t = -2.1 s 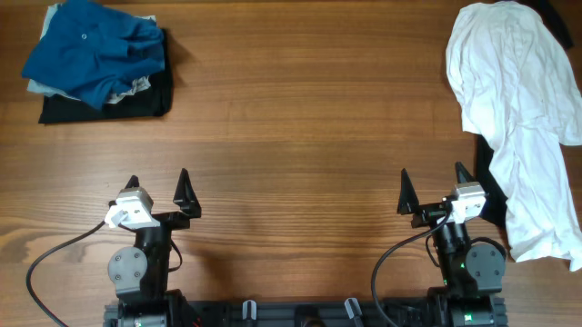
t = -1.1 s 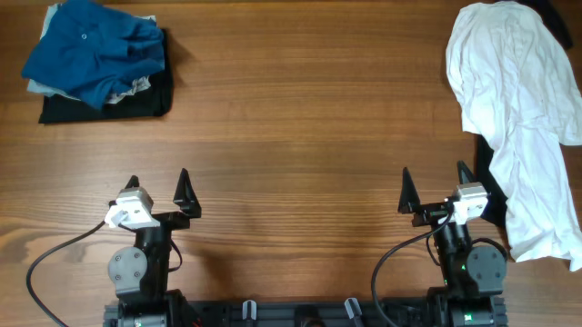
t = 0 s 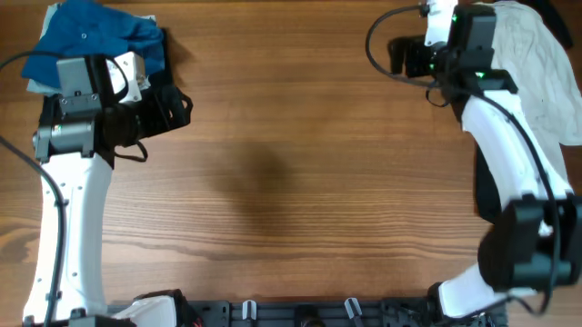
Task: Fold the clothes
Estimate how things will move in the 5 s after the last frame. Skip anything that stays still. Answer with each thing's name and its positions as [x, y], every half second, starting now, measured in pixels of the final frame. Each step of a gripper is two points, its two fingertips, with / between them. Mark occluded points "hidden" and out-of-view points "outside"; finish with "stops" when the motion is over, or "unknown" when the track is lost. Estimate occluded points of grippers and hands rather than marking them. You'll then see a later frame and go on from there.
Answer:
white t-shirt with black print: [522, 123] [520, 124] [518, 125] [400, 164] [335, 186] [325, 188] [329, 181] [346, 155] [337, 160] [302, 165] [272, 169]
black shirt with white logo: [520, 118] [520, 118] [520, 118] [505, 117] [497, 118] stops
robot's left gripper: [148, 115]/[190, 102] [150, 113]/[192, 100] [149, 109]/[189, 97] [119, 113]/[159, 96] [119, 110]/[161, 94] [231, 85]/[269, 90] [243, 89]/[282, 96] [242, 78]/[279, 85] [239, 112]/[268, 117] [247, 113]/[247, 113] [110, 158]/[110, 158]
robot's right gripper: [394, 47]/[436, 42] [447, 100]/[472, 106] [430, 85]/[431, 85] [240, 160]/[240, 160] [259, 149]/[289, 122] [401, 107]/[427, 115] [405, 114]/[405, 114] outside [374, 47]/[410, 52] [376, 53]/[407, 57] [369, 71]/[407, 77]

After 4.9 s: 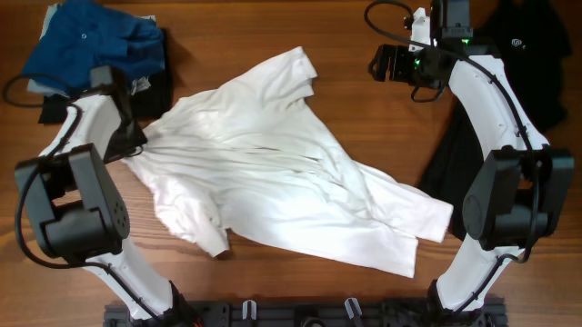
white t-shirt with black print: [273, 169] [270, 172] [269, 173] [269, 173] [263, 165] [263, 153] [276, 150] stops
black shirt with white logo: [497, 118] [497, 118] [497, 118] [497, 118] [497, 118] [497, 118] [497, 118] [501, 118] [514, 119] [522, 120] [522, 120]
robot's left gripper: [118, 154]/[119, 154] [109, 120]/[151, 104] [172, 105]/[214, 95] [185, 104]/[227, 96] [185, 99]/[228, 92] [186, 92]/[228, 84] stops
robot's right gripper: [371, 68]/[408, 74] [383, 118]/[425, 130] [402, 222]/[431, 245] [405, 219]/[418, 232] [407, 224]/[407, 225] [436, 82]/[436, 82] [412, 105]/[449, 122] [458, 164]/[458, 164] [471, 79]/[486, 89] [395, 81]/[413, 84] [408, 78]/[409, 78]

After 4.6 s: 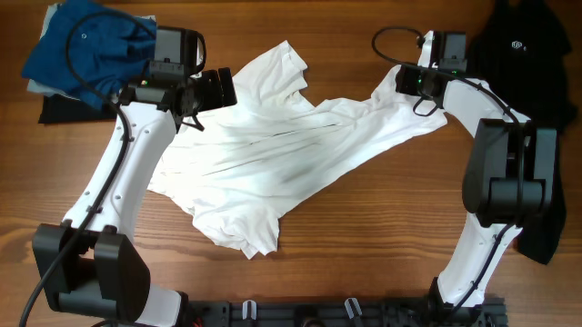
white t-shirt with black print: [276, 150] [278, 151] [290, 153] [292, 153] [291, 151] [313, 134] [318, 130] [318, 129] [318, 126] [316, 123] [315, 119]
robot's left gripper: [185, 94]/[229, 86] [185, 94]/[229, 86] [184, 110]/[228, 102] [183, 112]/[228, 105] [183, 111]/[228, 104] [175, 96]/[217, 87] [225, 215]/[256, 197] [257, 241]/[272, 231] [214, 177]/[214, 177] [192, 160]/[192, 160] [190, 159]/[190, 159]
robot's right gripper: [399, 75]/[416, 78] [410, 95]/[411, 95] [469, 178]/[469, 178] [436, 108]/[463, 119] [423, 102]/[424, 103] [425, 25]/[458, 44] [421, 51]/[461, 70] [421, 53]/[461, 71] [417, 117]/[450, 133] [415, 180]/[432, 190] [402, 198]/[418, 207]

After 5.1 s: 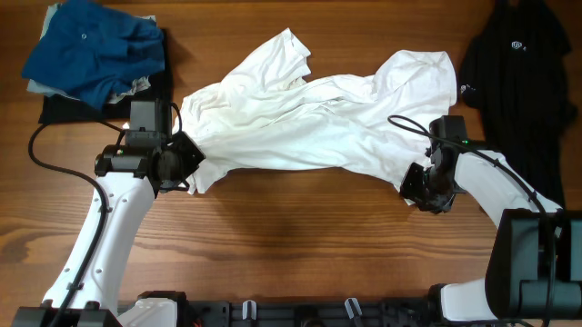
white t-shirt with black print: [315, 119] [312, 119] [304, 118] [302, 128] [297, 130] stops
robot's left gripper: [190, 159]/[190, 159] [188, 157]/[188, 157] [177, 146]/[177, 146] [187, 171]/[188, 171] [200, 116]/[200, 116] [183, 132]/[217, 117] [217, 32]/[257, 35] [254, 40]/[288, 54] [267, 45]/[267, 45] [241, 14]/[241, 14] [240, 18]/[240, 18]
robot's right gripper: [402, 195]/[418, 204] [423, 167]/[423, 167] [481, 138]/[482, 138] [480, 148]/[480, 148] [440, 135]/[441, 135] [432, 125]/[451, 136] [426, 59]/[450, 63] [419, 66]/[446, 70] [421, 57]/[447, 60] [415, 84]/[432, 90] [413, 84]/[429, 91]

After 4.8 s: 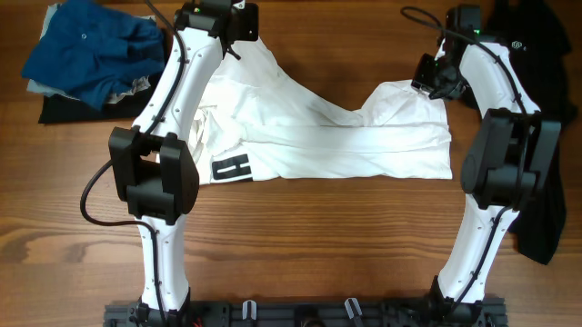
white t-shirt with black print: [295, 127] [295, 127] [292, 114] [295, 112] [296, 124] [293, 127] [289, 126] [335, 124] [289, 127] stops
robot's left gripper: [240, 18]/[240, 18] [240, 19]/[240, 19] [230, 7]/[230, 7] [203, 22]/[203, 22] [195, 104]/[196, 104] [132, 120]/[176, 107] [124, 110]/[167, 94] [111, 114]/[154, 96] [112, 114]/[155, 96] [154, 111]/[194, 97] [204, 128]/[236, 123]
robot's right gripper: [414, 84]/[431, 91] [416, 82]/[423, 85] [426, 64]/[426, 65] [467, 66]/[467, 66] [463, 104]/[464, 105] [446, 110]/[475, 120] [420, 120]/[435, 124] [476, 106]/[476, 107] [342, 99]/[345, 99] [338, 96]/[375, 99] [365, 92]/[401, 97]

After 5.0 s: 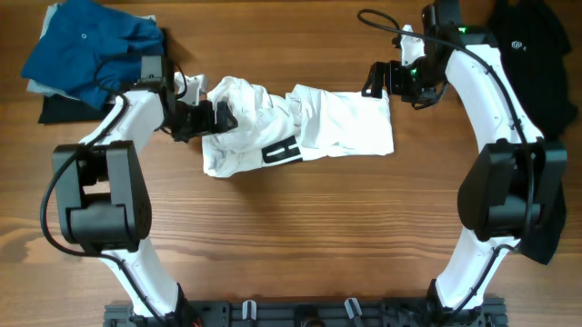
white t-shirt with black print: [289, 127] [289, 130] [252, 127] [279, 127] [296, 127] [299, 126] [302, 124] [305, 121] [307, 119] [307, 118] [320, 109]
robot's left gripper: [204, 128]/[236, 123] [236, 140]/[237, 140] [205, 115]/[206, 115] [258, 89]/[259, 89] [317, 107]/[333, 110] [190, 12]/[241, 5] [68, 66]/[109, 35] stops
robot's right gripper: [365, 92]/[401, 97] [382, 93]/[387, 94] [322, 109]/[322, 109] [320, 121]/[320, 121] [339, 107]/[339, 107] [366, 69]/[381, 73] [270, 97]/[279, 88] [328, 85]/[332, 83] [324, 83]/[367, 81] [316, 102]/[345, 102] [358, 60]/[378, 60]

